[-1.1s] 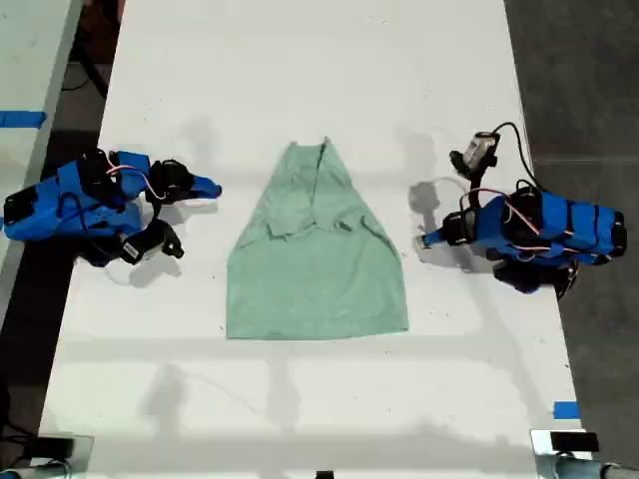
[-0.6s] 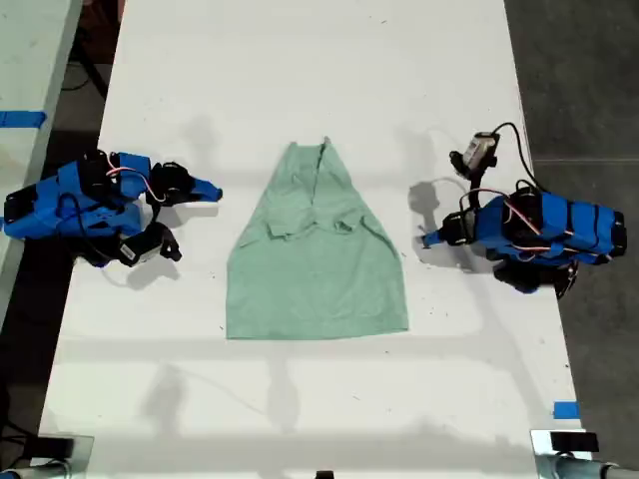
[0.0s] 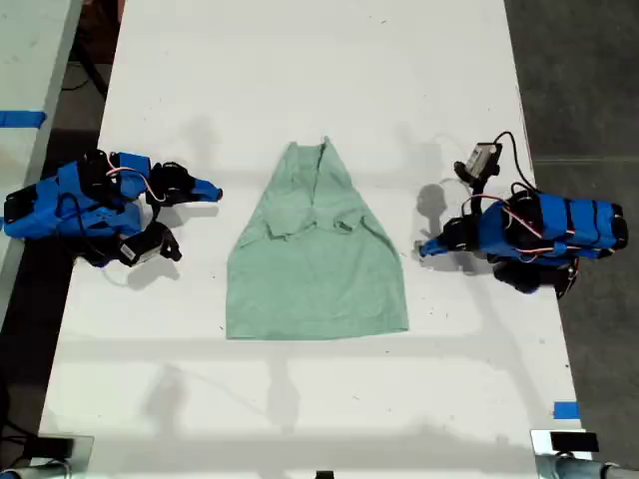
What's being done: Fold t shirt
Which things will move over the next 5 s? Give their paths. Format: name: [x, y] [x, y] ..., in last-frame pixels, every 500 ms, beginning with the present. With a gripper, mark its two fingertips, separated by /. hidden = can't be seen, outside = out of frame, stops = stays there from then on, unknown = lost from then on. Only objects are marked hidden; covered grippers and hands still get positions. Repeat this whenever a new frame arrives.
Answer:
robot's right gripper: [434, 252]/[428, 251] [431, 268]/[410, 266] [406, 276]/[395, 275] [417, 272]/[416, 272] [381, 266]/[379, 266] [337, 279]/[336, 279] [344, 274]/[335, 277] [404, 250]/[398, 250] [432, 253]/[430, 253] stops

